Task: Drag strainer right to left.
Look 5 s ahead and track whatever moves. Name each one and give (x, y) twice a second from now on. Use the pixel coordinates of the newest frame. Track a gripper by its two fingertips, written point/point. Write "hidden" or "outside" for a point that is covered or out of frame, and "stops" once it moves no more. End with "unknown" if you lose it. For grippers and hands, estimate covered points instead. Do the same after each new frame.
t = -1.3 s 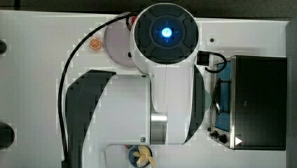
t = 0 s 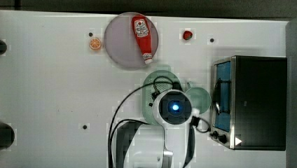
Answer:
green oval strainer: (162, 99) (162, 99) (161, 100) (155, 99) (146, 99) (131, 99) (114, 99) (107, 100) (95, 100) (83, 100) (72, 101)
gripper: (167, 123)/(157, 101) (156, 114)/(151, 94) (151, 109)/(148, 90) (143, 112)/(142, 94) (131, 108)/(130, 90) (119, 112)/(118, 94) (107, 111)/(106, 92) (96, 110)/(94, 91) (81, 111)/(81, 92) (67, 106)/(68, 87) (57, 110)/(57, 91)

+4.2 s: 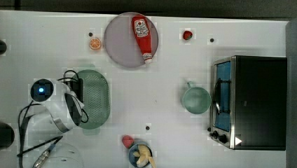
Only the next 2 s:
green oval strainer: (90, 99) (79, 100) (68, 101) (64, 102) (64, 102)
gripper: (75, 109)/(75, 90) (65, 107)/(65, 88) (56, 111)/(55, 93) (61, 119)/(60, 100) (74, 108)/(70, 86)

